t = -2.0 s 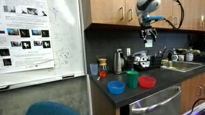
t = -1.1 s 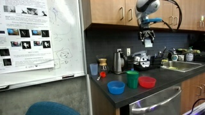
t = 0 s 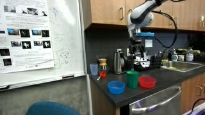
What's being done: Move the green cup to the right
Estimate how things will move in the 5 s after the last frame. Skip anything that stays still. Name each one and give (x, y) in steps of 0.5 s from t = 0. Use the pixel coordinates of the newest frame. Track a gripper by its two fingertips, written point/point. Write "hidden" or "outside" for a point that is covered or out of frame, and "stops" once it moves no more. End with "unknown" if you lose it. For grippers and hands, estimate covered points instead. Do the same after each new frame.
gripper: (143, 58)/(135, 59) (139, 64)/(135, 66) (133, 68)/(133, 68) (131, 71)/(131, 71) (131, 74)/(131, 74) (131, 75)/(131, 75) (132, 75)/(131, 76) (133, 74)/(129, 76) (133, 74)/(128, 76) (133, 72)/(129, 73) (134, 71)/(130, 73)

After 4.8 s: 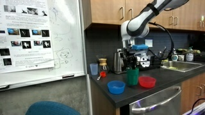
green plastic cup: (133, 76) (133, 79) (132, 80) (131, 81) (130, 82) (130, 82) (130, 82) (129, 81) (129, 81) stops
gripper: (134, 71)/(130, 73) (134, 72)/(130, 74) (135, 72)/(129, 74) (132, 73)/(130, 74) (131, 73)/(131, 74) (131, 72)/(130, 73) (131, 75)/(131, 75) (130, 79)/(130, 79) (129, 79)/(127, 79) (129, 78)/(126, 80) (129, 76)/(126, 77)

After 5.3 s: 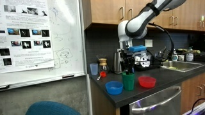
green plastic cup: (128, 81) (128, 81) (128, 81) (128, 81) (128, 81) (128, 81) (128, 81) (128, 80) (129, 78) (131, 76) (133, 74)
gripper: (131, 73)/(128, 75) (132, 72)/(129, 73) (130, 72)/(130, 72) (129, 75)/(129, 75) (128, 77)/(128, 77) (129, 77)/(126, 78) (130, 77)/(125, 78) (131, 76)/(127, 77) (132, 74)/(128, 76) (134, 72)/(129, 74) (137, 69)/(132, 71)

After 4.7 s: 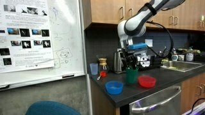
green plastic cup: (132, 75) (135, 73) (139, 70) (143, 69) (148, 69) (152, 67) (156, 66) (158, 66) (157, 67) (158, 69) (157, 71)
gripper: (135, 71)/(130, 73) (138, 68)/(134, 70) (141, 66)/(137, 68) (147, 65)/(142, 67) (151, 65)/(146, 67) (156, 63)/(150, 65) (160, 61)/(154, 63) (161, 62)/(155, 63) (160, 64)/(154, 65) (161, 66)/(154, 67) (160, 68)/(154, 69)

